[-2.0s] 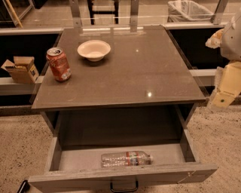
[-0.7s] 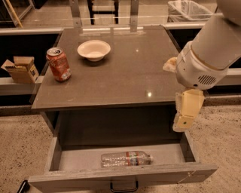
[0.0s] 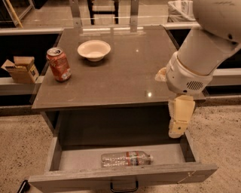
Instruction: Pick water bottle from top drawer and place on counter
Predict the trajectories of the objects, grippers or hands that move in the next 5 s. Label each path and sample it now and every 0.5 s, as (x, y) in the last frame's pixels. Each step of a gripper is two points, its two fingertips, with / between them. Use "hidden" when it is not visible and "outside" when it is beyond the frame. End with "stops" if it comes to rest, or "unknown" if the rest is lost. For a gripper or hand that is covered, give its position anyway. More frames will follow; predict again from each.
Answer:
robot gripper: (174, 136)/(156, 78) (161, 146)/(144, 101) (144, 153)/(134, 124) (137, 160)/(128, 135) (131, 164)/(123, 138) (130, 165)/(122, 139) (130, 166)/(120, 139) (130, 166)/(120, 142) (130, 167)/(120, 146) (130, 168)/(119, 148) (130, 169)/(118, 151)

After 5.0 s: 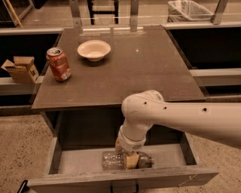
clear plastic water bottle: (127, 160) (124, 161) (124, 153) (128, 138) (135, 116) (142, 93) (145, 82) (142, 82) (139, 78) (136, 72) (134, 70)
robot gripper: (130, 169)/(118, 151) (128, 169)/(117, 152) (127, 161)/(118, 145) (130, 146)/(122, 131) (138, 123)/(128, 107) (146, 101)/(135, 84) (148, 90)/(137, 74) (145, 89)/(134, 73) (141, 84)/(132, 70) (137, 79)/(130, 65) (136, 78)/(129, 59)

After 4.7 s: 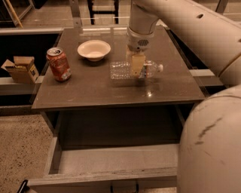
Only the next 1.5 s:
clear plastic water bottle: (135, 70) (133, 70) (131, 71) (130, 71)
robot gripper: (135, 77)/(130, 63) (137, 79)/(129, 57) (139, 80)/(128, 50) (140, 81)/(127, 45)

